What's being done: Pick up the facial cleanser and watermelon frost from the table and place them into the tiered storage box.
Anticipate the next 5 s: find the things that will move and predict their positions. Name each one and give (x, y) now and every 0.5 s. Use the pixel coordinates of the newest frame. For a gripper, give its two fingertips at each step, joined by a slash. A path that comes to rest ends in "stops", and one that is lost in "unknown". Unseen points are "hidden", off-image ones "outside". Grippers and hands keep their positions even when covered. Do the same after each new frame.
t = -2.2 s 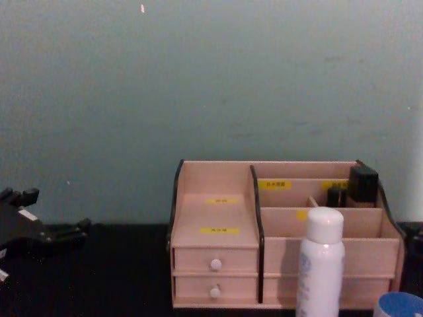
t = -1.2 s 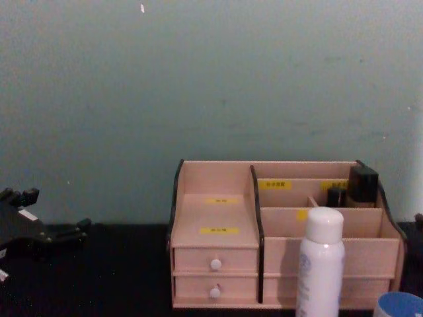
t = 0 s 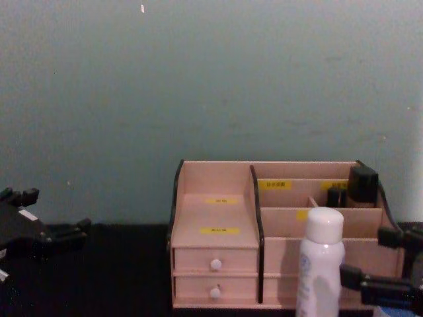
white bottle with white cap: (321, 275) (321, 275) (321, 275) (321, 275) (320, 275) (320, 275) (317, 221) (312, 168) (307, 138) (302, 144) (300, 160)
robot's right gripper: (346, 271)/(383, 233) (322, 285)/(358, 250) (302, 276)/(338, 245) (297, 278)/(332, 247) (300, 273)/(328, 249) (304, 270)/(325, 252) (303, 241)/(323, 225) (297, 139)/(319, 129) (292, 121)/(315, 112) (290, 137)/(313, 128) (286, 152)/(309, 143)

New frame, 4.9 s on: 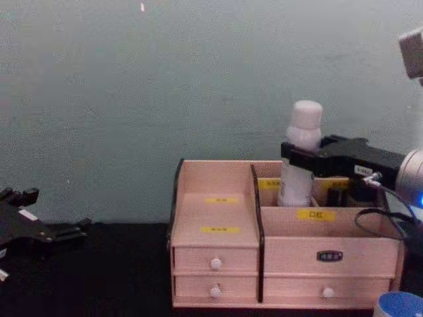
white bottle with white cap: (300, 157) (297, 172) (297, 175) (295, 182) (293, 187) stops
robot's right gripper: (287, 149)/(310, 141) (284, 164)/(306, 156) (284, 168)/(306, 159) (279, 170)/(311, 157) (280, 161)/(317, 146) (326, 153)/(364, 135) (381, 212)/(416, 187) (396, 278)/outside (393, 309)/outside outside outside

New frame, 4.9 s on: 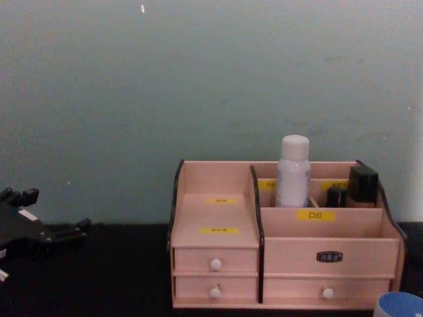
clear jar with blue lid: (398, 316) (398, 316) (393, 312) (369, 291) (345, 271) (307, 235) (258, 202) (228, 196) (221, 199) (219, 200) (218, 204)
robot's right gripper: outside outside outside/(418, 302) outside/(416, 300) (365, 289)/(382, 265) (301, 224)/(319, 204) (251, 188)/(271, 172) (218, 186)/(240, 170) (212, 191)/(234, 178) stops

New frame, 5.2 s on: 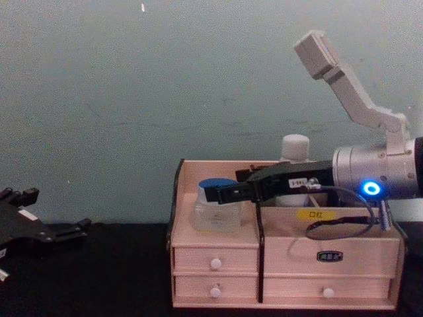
robot's right gripper: (209, 194)/(238, 177) (209, 189)/(240, 170) (244, 167)/(275, 147) (362, 195)/(398, 174) outside outside stops

